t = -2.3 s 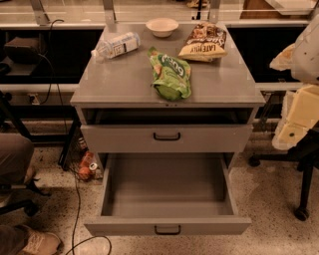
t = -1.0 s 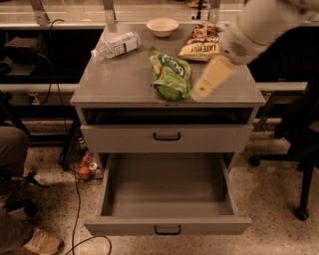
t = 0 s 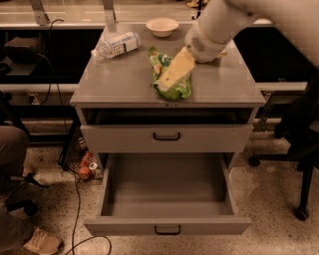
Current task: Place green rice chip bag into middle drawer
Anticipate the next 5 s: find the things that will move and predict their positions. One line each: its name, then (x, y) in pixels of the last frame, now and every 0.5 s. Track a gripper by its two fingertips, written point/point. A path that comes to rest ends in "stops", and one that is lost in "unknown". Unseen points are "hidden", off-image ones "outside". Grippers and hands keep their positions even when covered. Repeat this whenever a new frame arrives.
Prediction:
green rice chip bag: (170, 75) (170, 75) (170, 75) (170, 75) (169, 75) (169, 74) (170, 73) (178, 73) (191, 69) (200, 92) (208, 115)
robot gripper: (161, 88)/(192, 42) (142, 94)/(180, 51) (135, 94)/(178, 56) (136, 94)/(181, 59) (146, 93)/(179, 66) (151, 92)/(178, 69) (159, 88)/(173, 75) (171, 83)/(182, 73) (186, 75)/(194, 65) (195, 99)/(202, 89) (204, 123)/(210, 114)

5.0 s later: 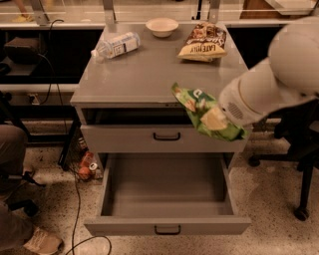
green rice chip bag: (208, 115) (204, 132) (200, 149) (181, 159) (166, 165) (158, 167) (157, 170) (157, 174) (158, 179) (158, 184) (157, 188)
robot gripper: (204, 123)/(210, 114) (202, 139)/(207, 129) (199, 156)/(204, 145) (181, 167)/(185, 156) (168, 174)/(172, 162) (161, 176)/(166, 163) (161, 179)/(165, 167) (161, 181)/(165, 171) (161, 185)/(164, 175) (160, 189)/(163, 179) (158, 192)/(161, 182)

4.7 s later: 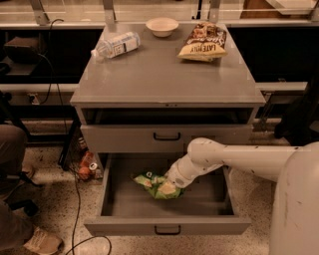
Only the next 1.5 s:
green rice chip bag: (158, 186) (157, 188) (154, 194) (156, 195)
robot gripper: (159, 190)/(162, 181) (157, 192)/(160, 183) (154, 199)/(158, 183) (157, 205)/(165, 179)

